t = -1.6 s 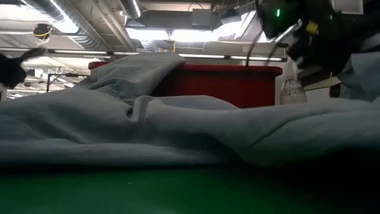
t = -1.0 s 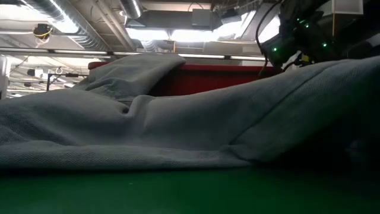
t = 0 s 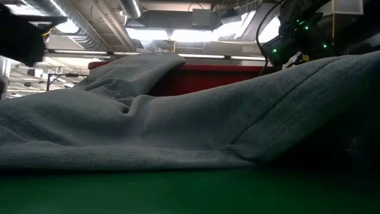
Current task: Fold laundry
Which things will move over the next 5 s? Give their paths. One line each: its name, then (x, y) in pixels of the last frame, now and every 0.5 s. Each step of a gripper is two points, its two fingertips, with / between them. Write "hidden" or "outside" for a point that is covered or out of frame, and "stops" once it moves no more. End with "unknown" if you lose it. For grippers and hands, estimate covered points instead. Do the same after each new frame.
light blue denim garment: (193, 116) (186, 122) (178, 128) (175, 140) (175, 141) (175, 141) (178, 141) (181, 140) (184, 139) (187, 138) (187, 138)
left gripper: outside outside outside outside outside (52, 53)/(61, 70) (114, 43)/(118, 59) (175, 33)/(176, 48) (237, 22)/(234, 36) (278, 38)/(273, 52) (285, 55)/(280, 73)
right gripper: (351, 86)/(357, 82) (351, 86)/(357, 82) (351, 86)/(357, 82) (351, 85)/(357, 81) (353, 83)/(359, 79) (354, 82)/(360, 78) (336, 78)/(342, 74) (319, 73)/(325, 70) (302, 69)/(308, 67) (289, 68)/(294, 66) (288, 68)/(294, 66)

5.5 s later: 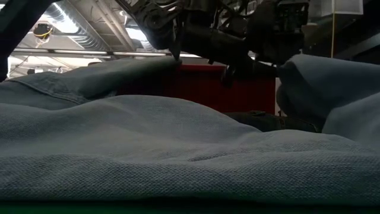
light blue denim garment: (187, 138) (187, 138) (185, 141) (184, 142) (184, 142) (184, 142) (184, 142) (188, 137) (195, 132) (197, 128) (197, 127)
left gripper: (289, 57)/(283, 74) (292, 63)/(286, 76) (292, 83)/(289, 87) (287, 97)/(285, 102) (288, 99)/(286, 103) (288, 99)/(286, 103) (287, 97)/(285, 101) (287, 60)/(285, 64) (281, 28)/(280, 33) (287, 19)/(286, 24) (287, 6)/(286, 11)
right gripper: (287, 68)/(294, 66) (285, 71)/(295, 69) (275, 77)/(288, 75) (281, 84)/(300, 87) (285, 86)/(306, 89) (290, 88)/(307, 89) (298, 89)/(307, 89) (333, 55)/(339, 54) (363, 12)/(370, 10) outside outside

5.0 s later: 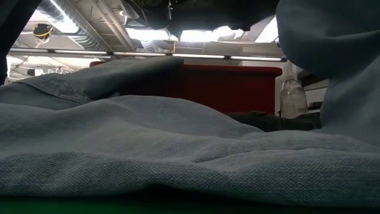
light blue denim garment: (197, 127) (197, 127) (196, 126) (196, 126) (194, 127) (193, 130) (190, 136) stops
left gripper: (287, 6)/(286, 11) (257, 27)/(257, 29) (227, 48)/(229, 48) (197, 68)/(201, 66) (170, 85)/(178, 83) (155, 85)/(165, 84) (156, 60)/(165, 59) (192, 39)/(195, 37) (211, 31)/(214, 28) (227, 49)/(231, 45) (224, 68)/(230, 64)
right gripper: outside outside outside outside outside outside outside (284, 32)/(295, 29) (303, 67)/(322, 64) (299, 75)/(324, 73) (293, 86)/(318, 94)

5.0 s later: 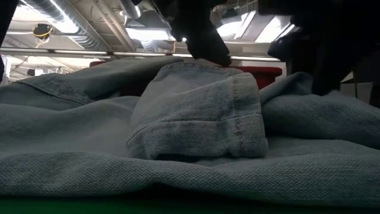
light blue denim garment: (190, 137) (191, 133) (193, 129) (182, 126) (179, 121) (177, 122) (175, 129) (175, 133) (176, 134) stops
left gripper: (224, 68)/(230, 64) (198, 65)/(203, 61) (171, 61)/(176, 59) (129, 47)/(134, 46) (95, 34)/(100, 33) (85, 30)/(90, 29) (98, 50)/(103, 49) (102, 62)/(113, 64) (94, 59)/(110, 65) (82, 55)/(96, 57) (78, 55)/(89, 55)
right gripper: (293, 86)/(318, 94) (304, 72)/(320, 77) (314, 58)/(323, 59) (341, 101)/(349, 101) (356, 99)/(364, 99) (357, 95)/(368, 96) outside outside outside outside outside

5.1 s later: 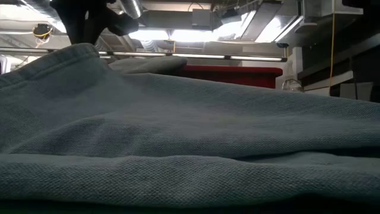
left gripper: (77, 55)/(88, 55) (87, 56)/(94, 56) (95, 56)/(100, 57) (103, 58)/(107, 58) (104, 59)/(108, 60) (80, 53)/(85, 53) (31, 17)/(36, 16) outside outside outside outside
right gripper: outside (326, 58)/(334, 61) (262, 53)/(268, 55) (261, 53)/(268, 55) (264, 54)/(271, 56) (313, 78)/(321, 77) (331, 76)/(344, 77) (333, 86)/(348, 84) (334, 95)/(353, 90) (334, 96)/(349, 92) (324, 89)/(337, 95)

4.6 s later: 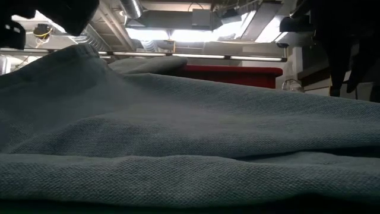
light blue denim garment: (178, 136) (178, 136) (178, 135) (177, 133) (177, 132) (176, 136) (175, 141) (176, 143) (178, 146) (181, 148) (182, 150)
left gripper: outside outside outside outside outside outside outside outside (85, 92)/(93, 91) (93, 78)/(100, 77) (106, 55)/(111, 54)
right gripper: (334, 96)/(349, 92) (322, 87)/(334, 95) (324, 100)/(335, 106) (327, 114)/(337, 117) (330, 128)/(338, 128) (326, 126)/(337, 126) (321, 122)/(334, 122) outside outside outside outside

